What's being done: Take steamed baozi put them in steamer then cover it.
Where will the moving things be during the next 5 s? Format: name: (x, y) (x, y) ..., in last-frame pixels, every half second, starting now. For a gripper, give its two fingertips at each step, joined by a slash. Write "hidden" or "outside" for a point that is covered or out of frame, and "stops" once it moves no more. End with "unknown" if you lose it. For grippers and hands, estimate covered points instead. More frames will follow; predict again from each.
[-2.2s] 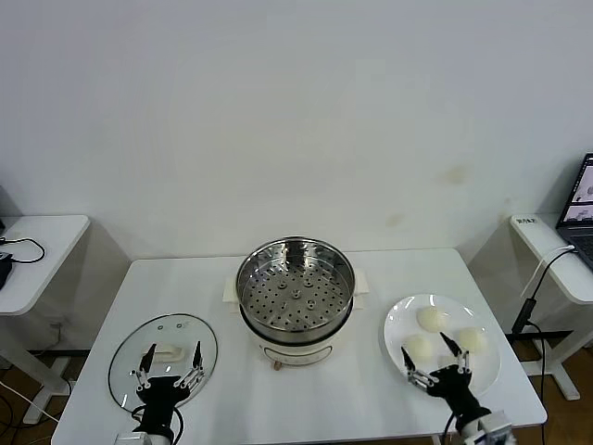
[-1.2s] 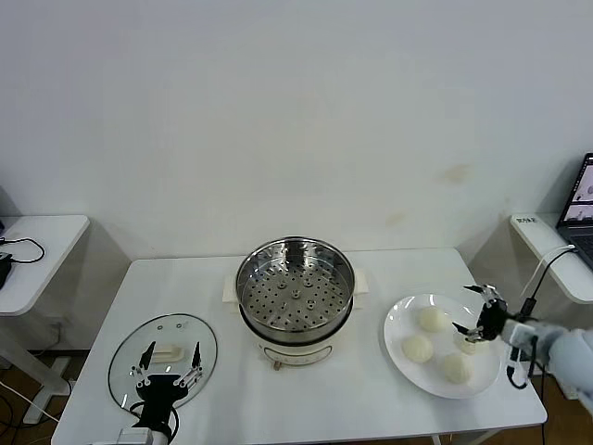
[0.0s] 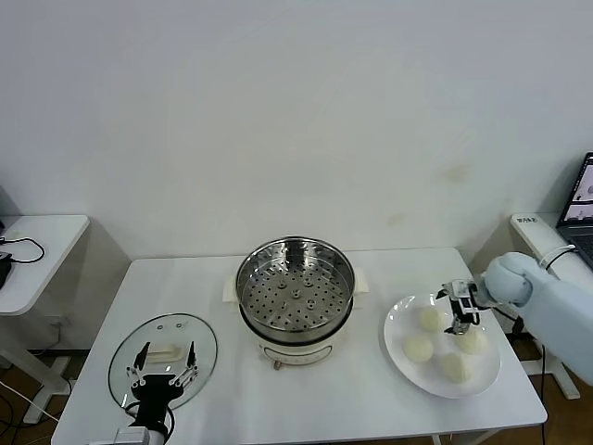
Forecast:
white baozi: (432, 319) (432, 319) (432, 319) (436, 318) (439, 303) (402, 260) (349, 242) (310, 252) (296, 261) stops
robot's left gripper: (152, 344)/(195, 344) (150, 344)/(192, 344) (151, 345)/(193, 345) (150, 346)/(193, 346) (149, 345)/(193, 345) (147, 343)/(191, 344) (141, 342)/(185, 342) (138, 341)/(181, 341) stops
robot's right gripper: (437, 301)/(443, 332) (429, 305)/(434, 332) (434, 310)/(438, 333) (438, 311)/(441, 329) (437, 291)/(440, 310) (396, 246)/(400, 266) (332, 229)/(340, 249) (294, 245)/(308, 260) (288, 254)/(305, 265) (284, 257)/(304, 268) (283, 248)/(312, 265)

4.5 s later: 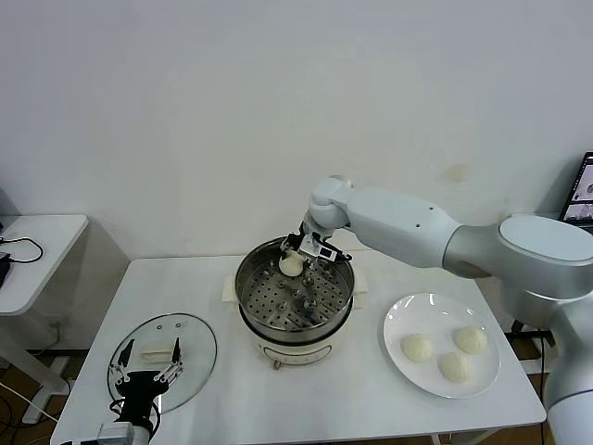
white baozi: (418, 349) (418, 349) (418, 349) (418, 349) (418, 349) (418, 349) (418, 349) (418, 346) (419, 330) (393, 279) (335, 255)
robot's left gripper: (136, 340)/(180, 340) (137, 339)/(180, 338) (141, 334)/(185, 334) (146, 333)/(189, 335) (143, 335)/(186, 337) (142, 339)/(185, 341) (142, 340)/(184, 341) (142, 341)/(185, 342) (144, 337)/(187, 338) (144, 334)/(187, 335) (139, 332)/(183, 333)
robot's right gripper: (284, 257)/(304, 268) (283, 248)/(312, 265) (327, 233)/(350, 262) (395, 267)/(411, 302) (419, 306)/(431, 341) (423, 328)/(433, 362) (416, 330)/(425, 362) (416, 337)/(421, 360) (419, 320)/(424, 342) (393, 257)/(396, 280) (331, 241)/(334, 266)

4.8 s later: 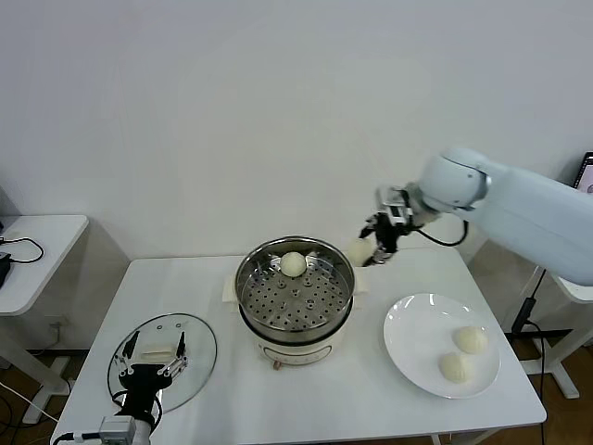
white baozi: (360, 251) (297, 260) (274, 277) (267, 287) stops
robot's left gripper: (142, 333)/(185, 334) (133, 330)/(177, 331) (129, 330)/(174, 330) (130, 330)/(175, 330) (132, 328)/(176, 328) (138, 328)/(182, 329) (140, 333)/(184, 335) (141, 339)/(185, 341) stops
robot's right gripper: (357, 240)/(360, 265) (300, 250)/(301, 274) (274, 269)/(274, 292) (269, 273)/(269, 299) (279, 259)/(281, 291) (341, 252)/(350, 285) (413, 286)/(426, 322) (452, 330)/(465, 366) (455, 347)/(467, 383) (454, 349)/(464, 384) (454, 354)/(462, 380)

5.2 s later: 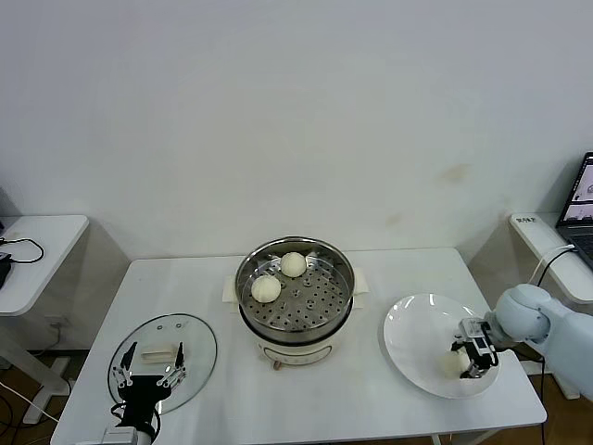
white baozi: (456, 362) (450, 332) (418, 262) (348, 259) (305, 279) (296, 303) (296, 312) stops
robot's left gripper: (139, 343)/(183, 344) (137, 339)/(181, 340) (135, 336)/(180, 337) (131, 333)/(176, 334) (124, 332)/(170, 332) (122, 333)/(168, 332) (123, 333)/(169, 332) (122, 331)/(168, 330) (128, 328)/(173, 329) (133, 328)/(178, 330) (135, 329)/(180, 332)
robot's right gripper: (452, 352)/(459, 376) (448, 320)/(454, 342) (414, 249)/(419, 272) (337, 235)/(346, 258) (294, 271)/(311, 290) (287, 296)/(308, 309) (285, 306)/(309, 317) (287, 287)/(320, 304) (332, 246)/(358, 273) (416, 261)/(431, 294) (461, 300)/(471, 334)

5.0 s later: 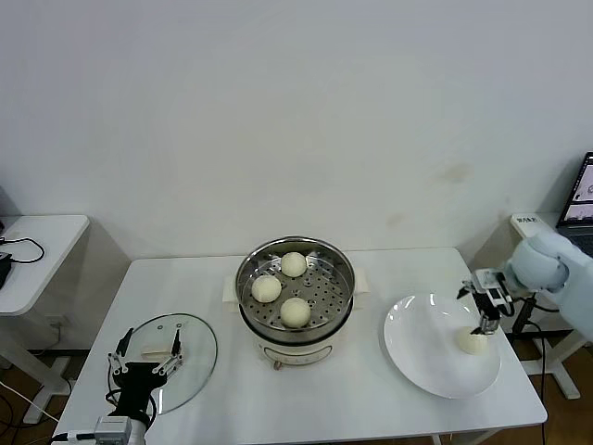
white baozi: (471, 340) (471, 340) (471, 340) (468, 334) (455, 301) (409, 260) (349, 246) (324, 266) (321, 280) stops
robot's right gripper: (461, 300)/(471, 334) (475, 322)/(484, 355) (471, 325)/(478, 357) (469, 328)/(474, 352) (463, 303)/(467, 325) (403, 237)/(407, 261) (343, 234)/(347, 259) (322, 258)/(324, 282) (322, 271)/(324, 296) (324, 246)/(324, 278) (328, 215)/(316, 248)

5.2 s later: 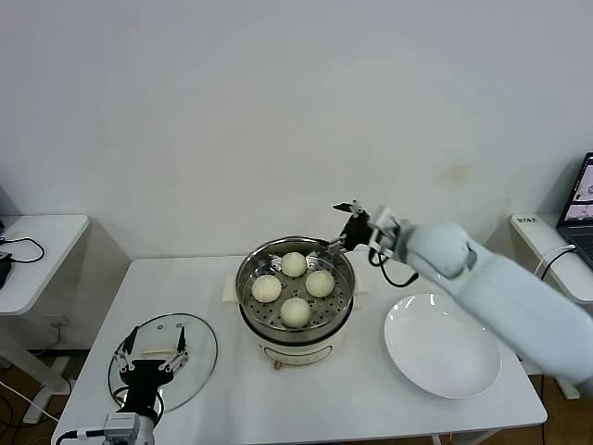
glass lid with cream handle: (163, 364) (163, 364) (163, 364) (163, 364) (163, 364) (163, 364) (163, 364) (163, 364) (161, 362) (146, 352) (130, 342)
robot's left gripper: (140, 328)/(184, 329) (140, 327)/(184, 329) (138, 326)/(172, 344) (155, 339)/(167, 364) (153, 337)/(160, 363) (151, 328)/(157, 353) (151, 321)/(157, 346) (156, 317)/(162, 341) (159, 327)/(161, 336) (149, 320)/(150, 322) (115, 293)/(117, 296)
robot's right gripper: (337, 206)/(317, 236) (402, 206)/(368, 223) (460, 276)/(423, 281) (478, 310)/(440, 312) (479, 322)/(440, 323) (473, 327)/(435, 329) (468, 331)/(431, 333) (462, 334)/(425, 337) (458, 334)/(421, 338) (454, 335)/(417, 339) (450, 334)/(414, 339)

